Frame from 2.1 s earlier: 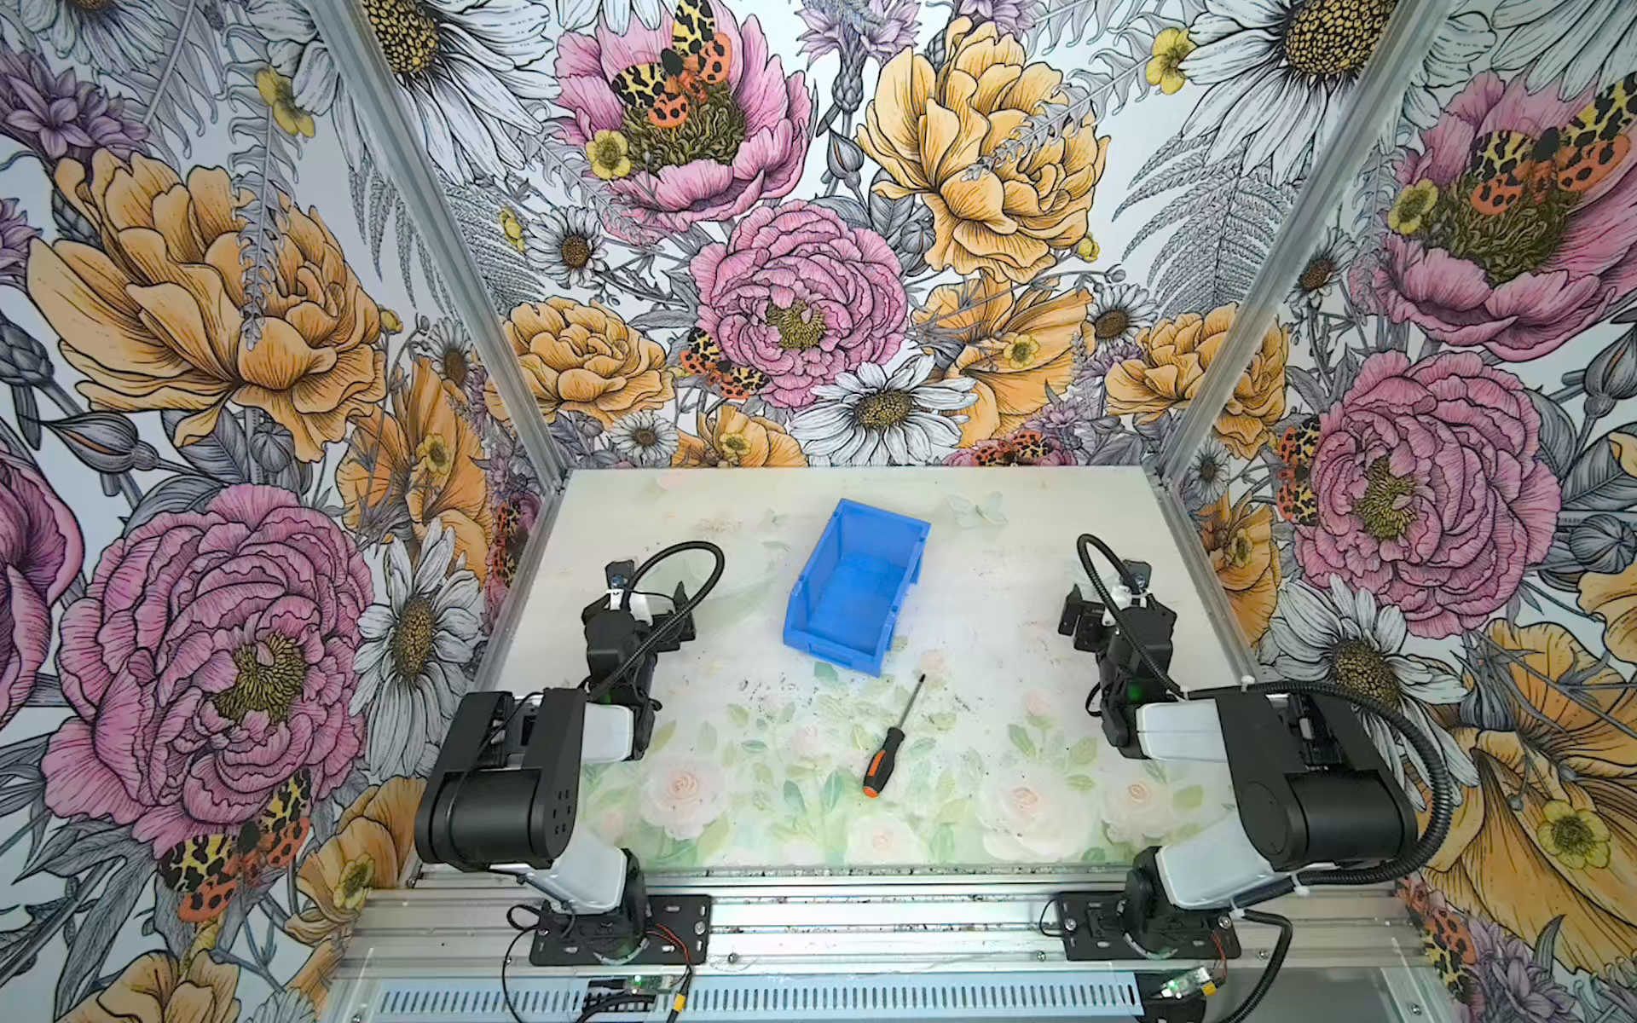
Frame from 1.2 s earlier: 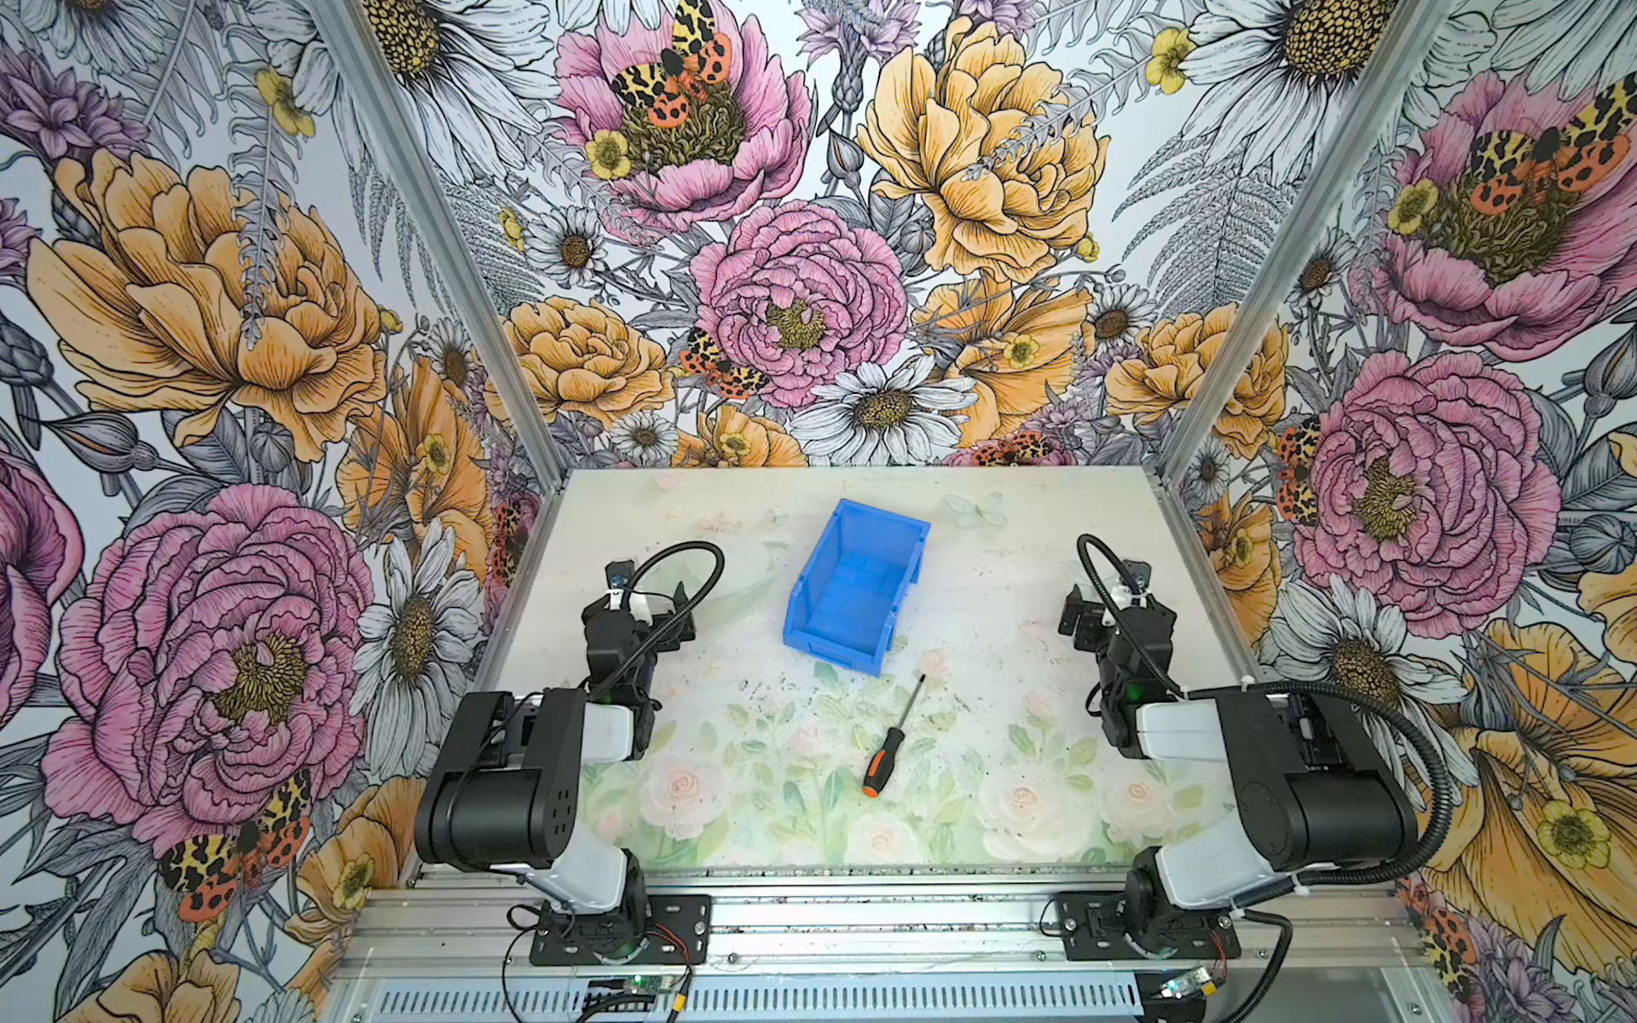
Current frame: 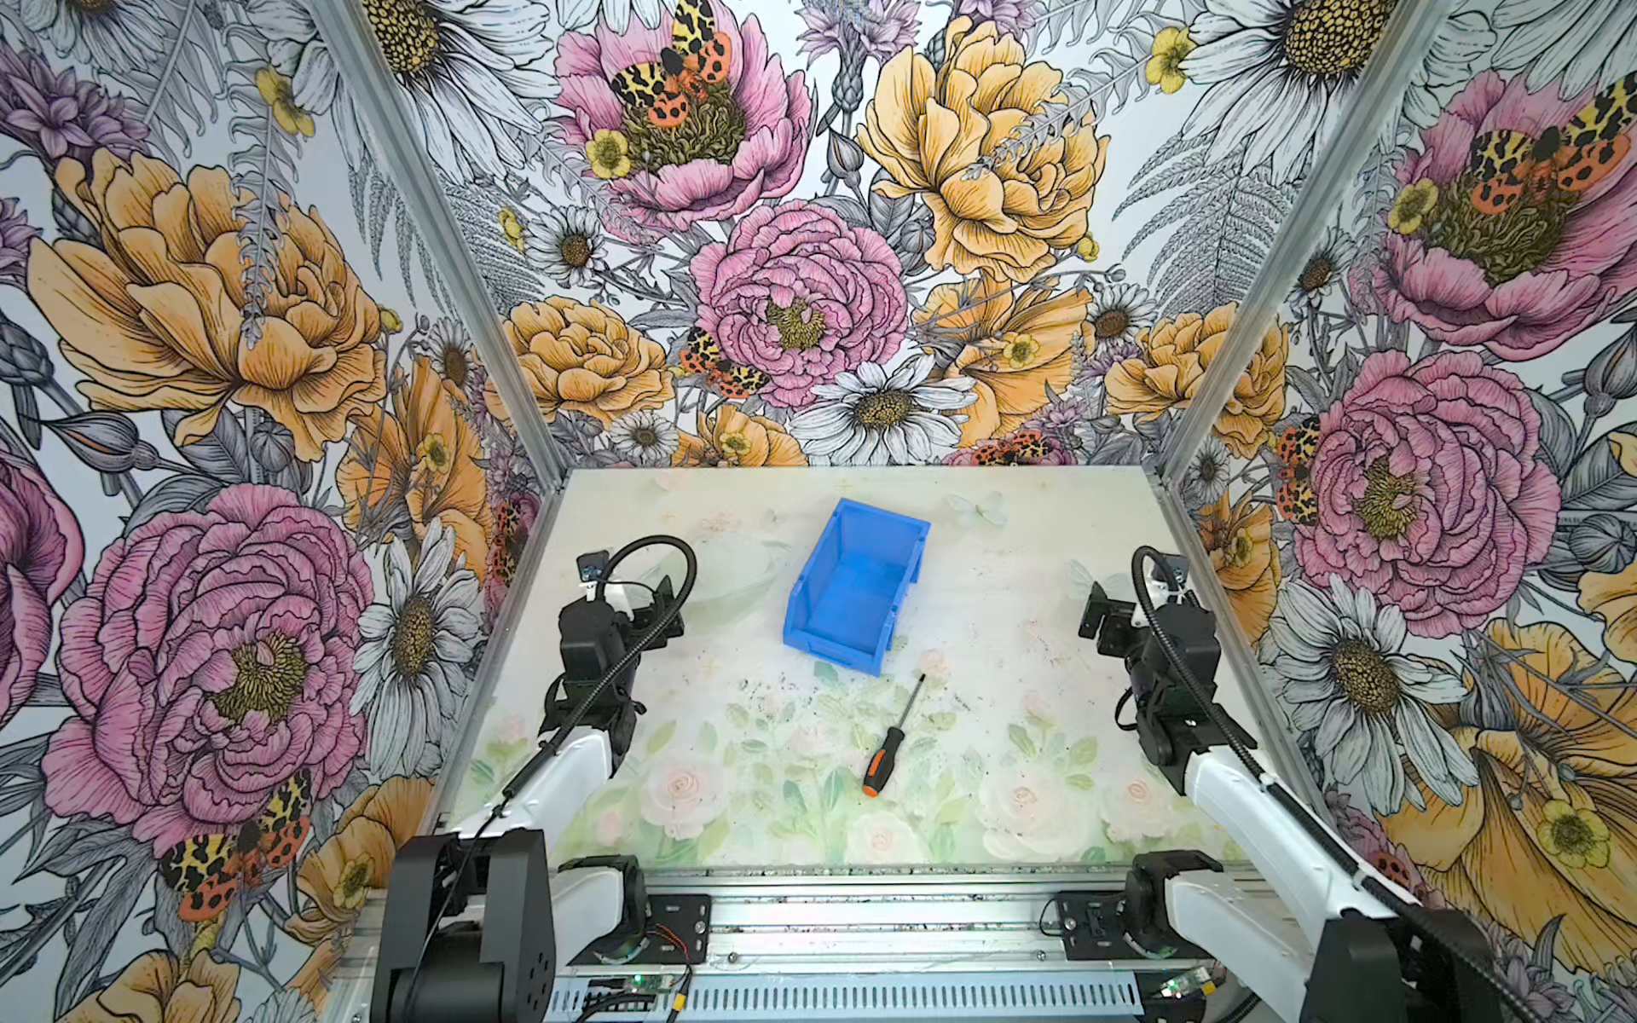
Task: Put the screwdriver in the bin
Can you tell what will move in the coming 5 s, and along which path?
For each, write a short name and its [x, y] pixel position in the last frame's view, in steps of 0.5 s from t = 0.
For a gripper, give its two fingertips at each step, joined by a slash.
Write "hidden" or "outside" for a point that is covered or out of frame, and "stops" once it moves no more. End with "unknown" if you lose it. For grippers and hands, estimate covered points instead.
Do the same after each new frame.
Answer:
black and orange screwdriver: [890, 739] [890, 739] [890, 739] [890, 739] [890, 739] [891, 739] [898, 745] [903, 754] hidden [864, 615] [860, 594]
left gripper: [624, 591]/[668, 581] [646, 610]/[692, 605] [712, 628]/[759, 631] [806, 677]/[851, 689] [868, 725]/[911, 740] [871, 743]/[913, 757] [885, 755]/[908, 763] [890, 763]/[913, 771] [881, 717]/[904, 724] [849, 625]/[872, 633] [843, 606]/[866, 614]
right gripper: [1092, 586]/[1133, 593] [1109, 588]/[1102, 627] [1066, 635]/[1063, 668] [1037, 666]/[1045, 695] [1025, 678]/[1040, 706] [1023, 680]/[1039, 706] [1026, 680]/[1041, 709] [1025, 683]/[1041, 711] [1016, 671]/[1037, 704] [1002, 636]/[1033, 678] [992, 627]/[1029, 678]

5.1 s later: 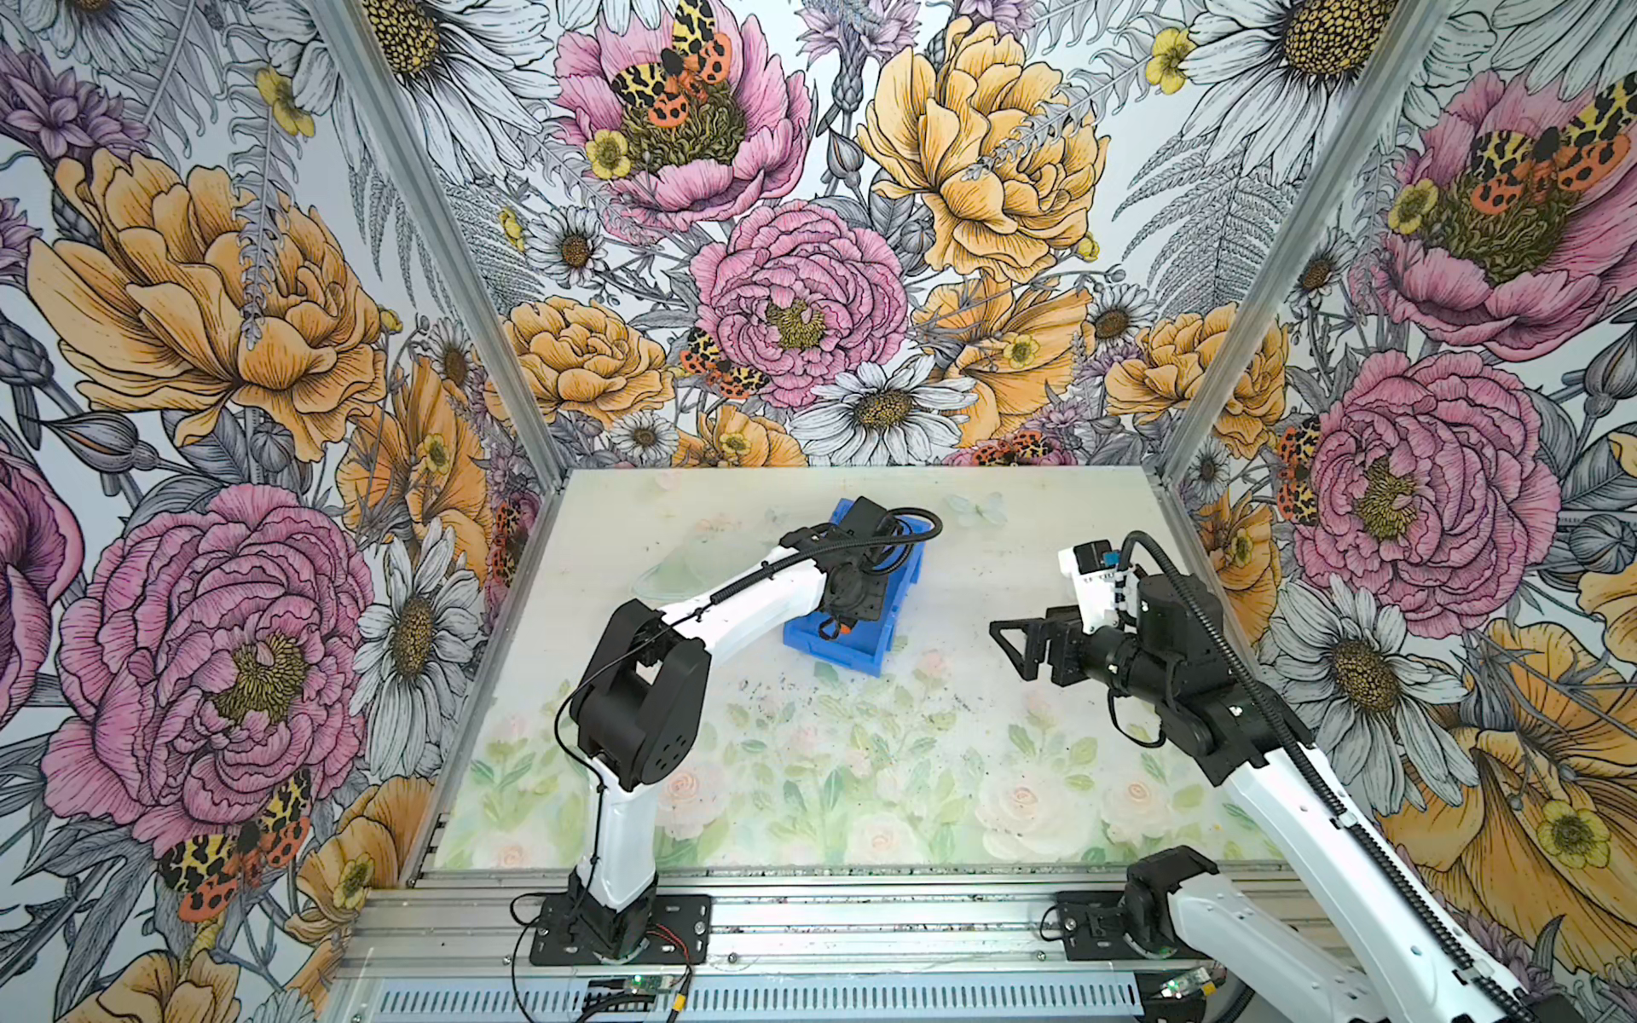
left gripper: [842, 601]/[864, 609] [840, 602]/[863, 610] [850, 613]/[873, 621] [852, 616]/[882, 626] [845, 609]/[885, 622] [812, 612]/[855, 623] [736, 644]/[781, 650] [668, 644]/[712, 645] [651, 640]/[695, 636] [659, 624]/[701, 619] [651, 598]/[695, 592]
right gripper: [990, 624]/[1028, 678] [988, 618]/[1023, 670] [989, 614]/[1022, 666] [991, 613]/[1024, 665] [993, 610]/[1026, 665] [1007, 609]/[1035, 665] [1032, 618]/[1046, 672] [1053, 643]/[1057, 690] [1061, 652]/[1061, 693] [1061, 624]/[1066, 659] [1064, 593]/[1086, 615]

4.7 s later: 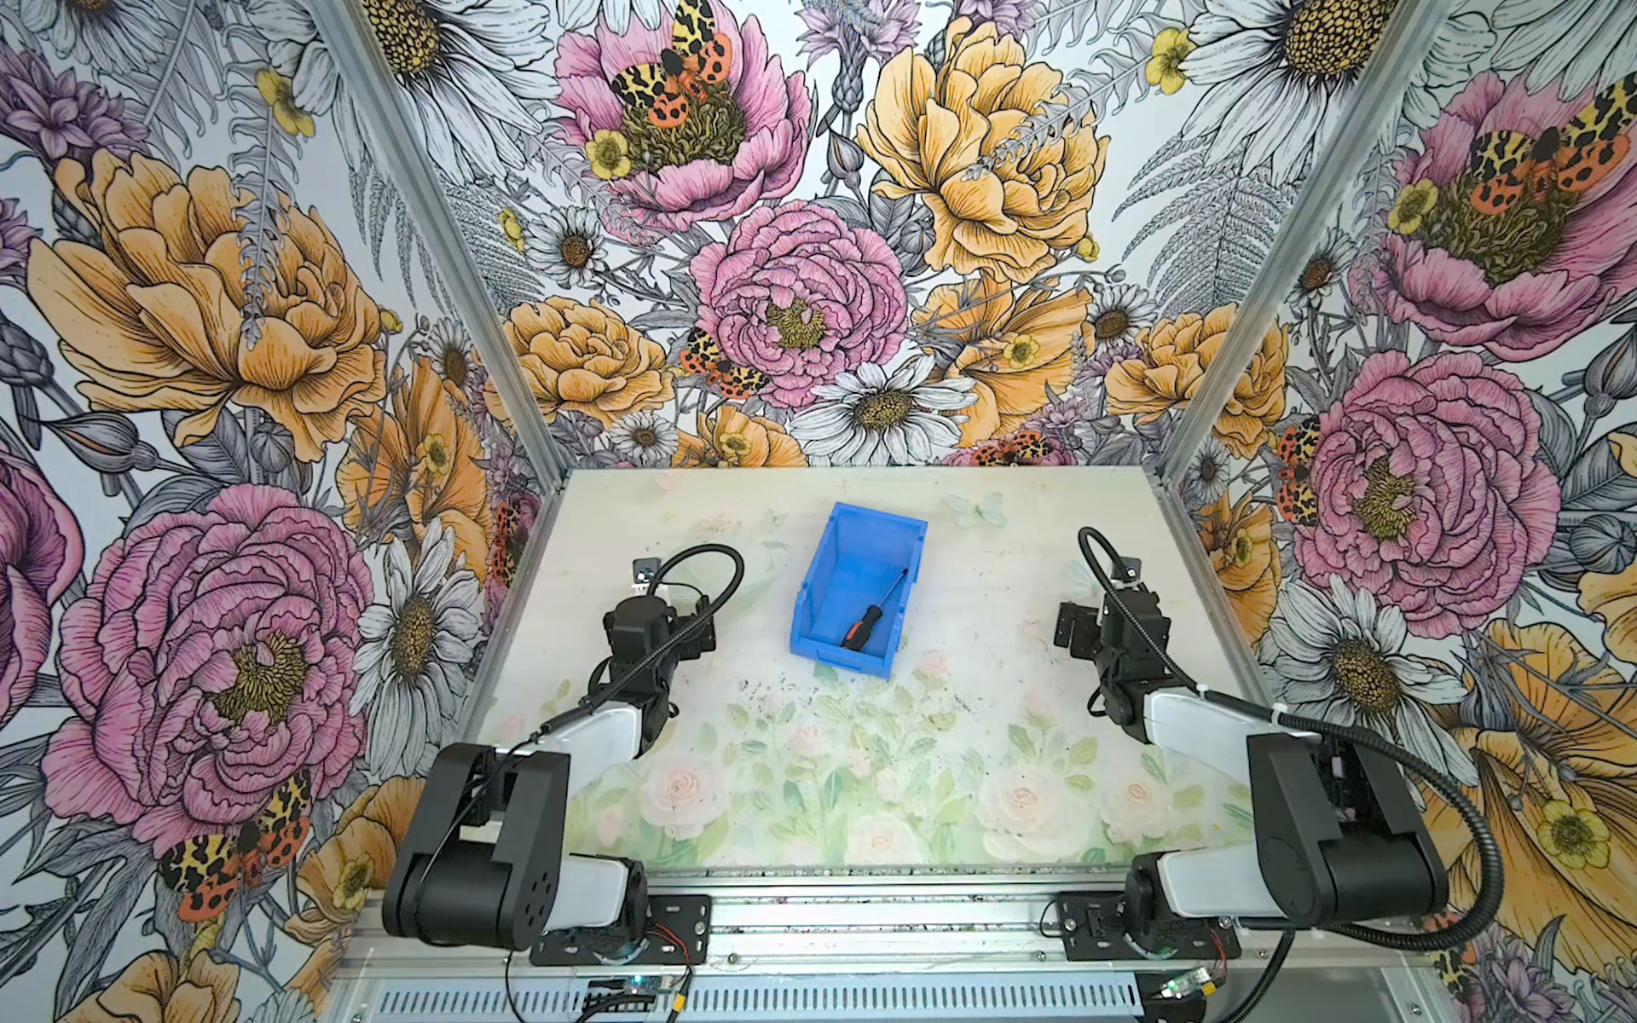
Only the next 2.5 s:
left gripper: [665, 604]/[706, 598] [639, 593]/[686, 586] [630, 591]/[676, 582] [623, 592]/[667, 582] [639, 596]/[685, 588] [639, 596]/[683, 586]
right gripper: [1061, 604]/[1069, 637] [1067, 583]/[1100, 596] stops

